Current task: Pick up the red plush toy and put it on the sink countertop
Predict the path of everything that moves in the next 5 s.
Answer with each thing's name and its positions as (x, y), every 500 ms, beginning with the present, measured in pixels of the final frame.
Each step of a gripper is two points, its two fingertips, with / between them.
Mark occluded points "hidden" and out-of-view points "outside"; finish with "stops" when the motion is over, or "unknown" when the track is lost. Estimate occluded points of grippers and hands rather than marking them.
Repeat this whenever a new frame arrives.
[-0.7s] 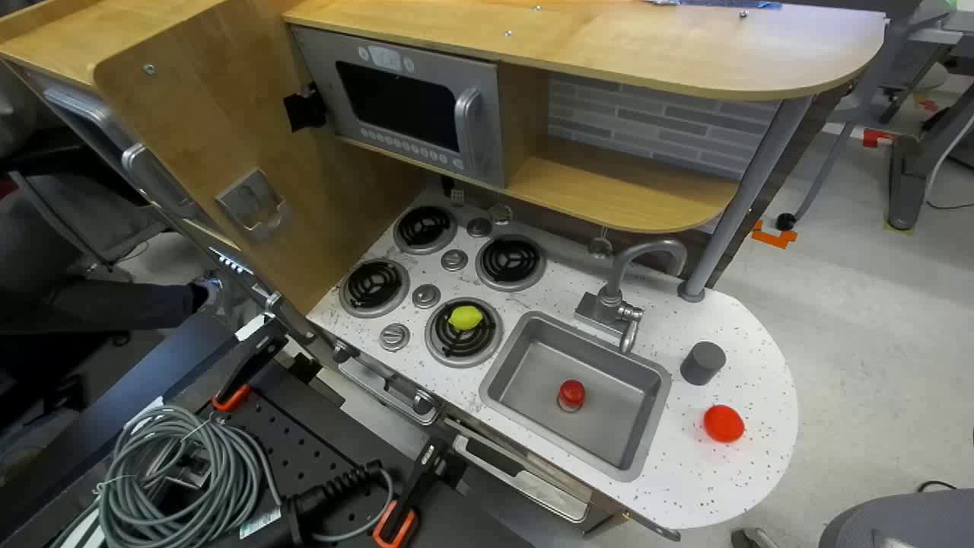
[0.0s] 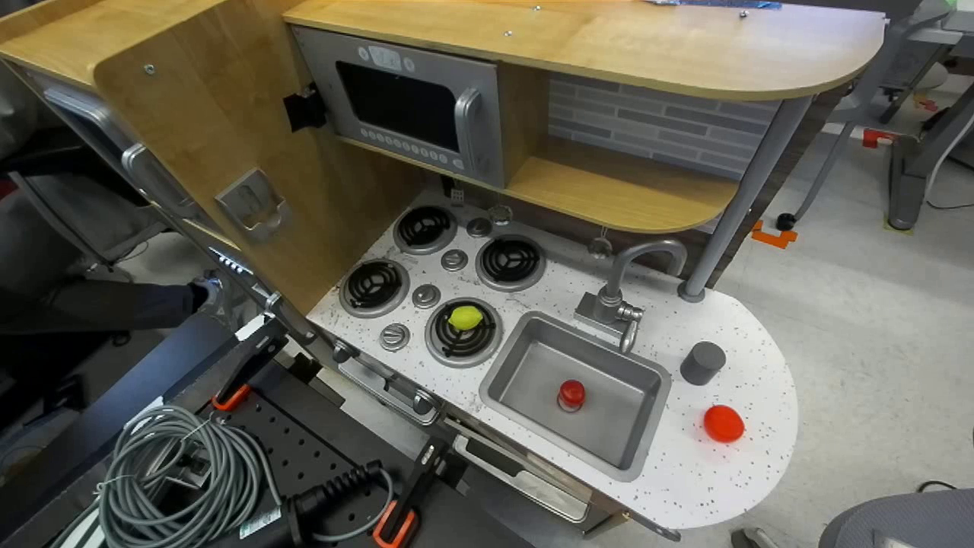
black two-finger robot gripper: outside outside outside (368, 67)/(496, 112) (456, 224)/(546, 264) (517, 329)/(602, 372) (562, 422)/(642, 455) (563, 417)/(636, 444) (557, 397)/(625, 419) (552, 391)/(617, 410) (549, 392)/(611, 410)

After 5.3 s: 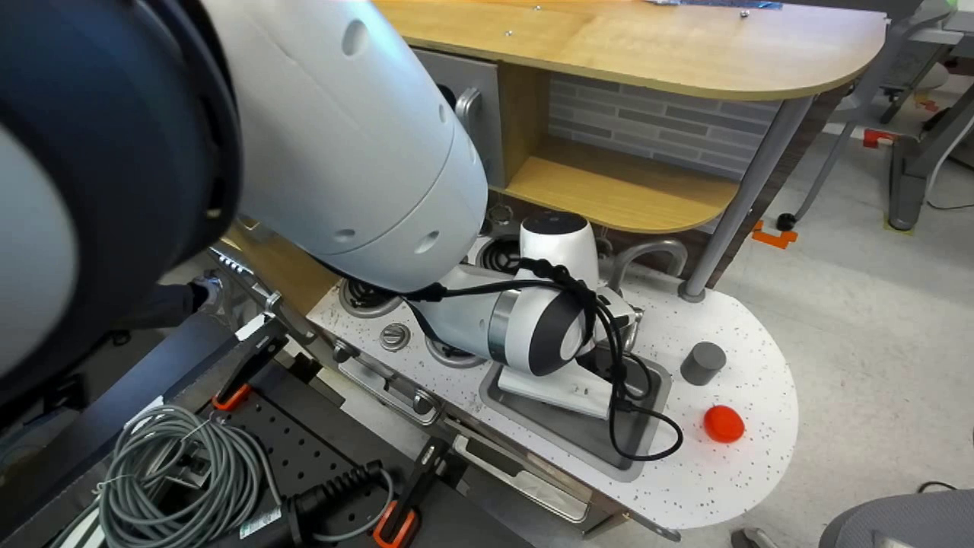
red plush toy: hidden hidden hidden (584, 403) (595, 415) hidden (691, 458) (705, 471) (715, 484) (704, 489) (706, 498)
black two-finger robot gripper: (548, 388)/(607, 406) (555, 392)/(602, 407) (562, 396)/(597, 408) (571, 400)/(597, 410) (583, 411)/(607, 424) (625, 415)/(651, 433) (672, 446)/(700, 467) (693, 463)/(721, 489) (703, 475)/(730, 505) (693, 471)/(726, 505) (690, 456)/(752, 512)

